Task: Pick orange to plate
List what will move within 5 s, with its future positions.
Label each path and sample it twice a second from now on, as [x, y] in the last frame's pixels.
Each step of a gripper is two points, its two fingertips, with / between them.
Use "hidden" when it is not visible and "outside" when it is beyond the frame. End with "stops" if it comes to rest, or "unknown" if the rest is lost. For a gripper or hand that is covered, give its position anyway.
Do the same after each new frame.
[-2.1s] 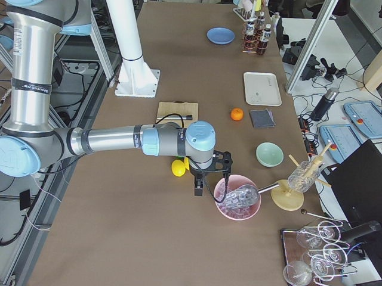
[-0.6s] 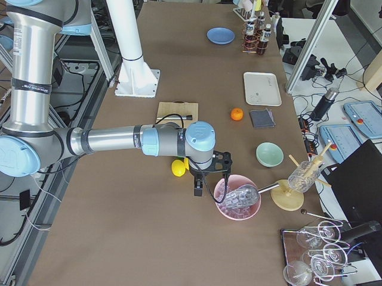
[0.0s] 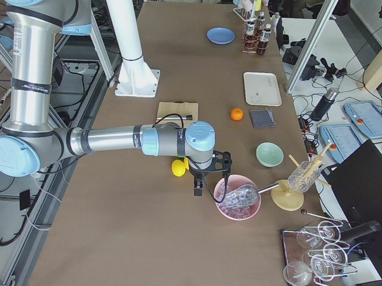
robot's left gripper: outside outside outside outside outside outside/[209, 0] [214, 8]/[214, 11] [217, 22]/[217, 26] [216, 26]/[216, 30] [214, 28]/[214, 32] [214, 31]/[214, 32]
robot's right gripper: [200, 171]/[199, 192] [201, 170]/[199, 191] [201, 169]/[199, 190] [201, 169]/[200, 190] [203, 167]/[202, 188] [204, 164]/[203, 185] [206, 161]/[205, 182] stops

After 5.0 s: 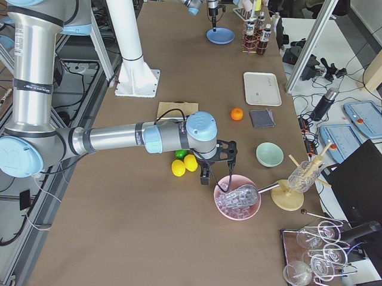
blue plate: [220, 36] [217, 36] [219, 31] [218, 42] [214, 61] [206, 81] [206, 84] stops
orange: [237, 114] [237, 114] [237, 114] [237, 114] [237, 114] [237, 114] [237, 114] [237, 114] [237, 112] [237, 110] [236, 98]
robot's left gripper: [214, 31]/[214, 32] [215, 29]/[215, 30] [217, 23]/[217, 23] [215, 35]/[215, 35] [212, 53]/[212, 53] [202, 72]/[202, 72] [201, 75]/[201, 75] [203, 64]/[204, 67] [203, 58]/[206, 62] [205, 53]/[209, 56] [210, 47]/[213, 50]
robot's right gripper: [209, 160]/[207, 180] [212, 155]/[210, 175] [219, 143]/[218, 163] [228, 114]/[227, 131] [232, 97]/[231, 111] [239, 93]/[236, 105] [241, 94]/[239, 107] [238, 100]/[236, 112] [240, 105]/[239, 116] [236, 110]/[235, 121] [235, 97]/[234, 106]

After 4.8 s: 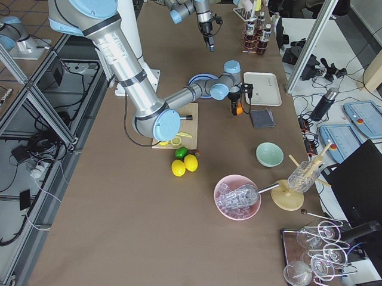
orange: [238, 108] [230, 91] [218, 86] [206, 82] [204, 83] stops
robot's left gripper: [208, 49]/[212, 52] [216, 39]/[218, 43] [222, 26]/[221, 32] [223, 22]/[221, 28] [223, 22]/[221, 28] [222, 21]/[221, 27] [220, 19]/[218, 25] outside/[218, 6] outside outside outside
robot's right gripper: [235, 106]/[235, 115] [228, 80]/[227, 88] [209, 73]/[207, 81] [204, 79]/[203, 87] [204, 83]/[203, 90] [208, 72]/[207, 82] [216, 66]/[214, 77] [227, 107]/[230, 121] [224, 157]/[227, 176] [213, 178]/[214, 199] [212, 180]/[213, 201]

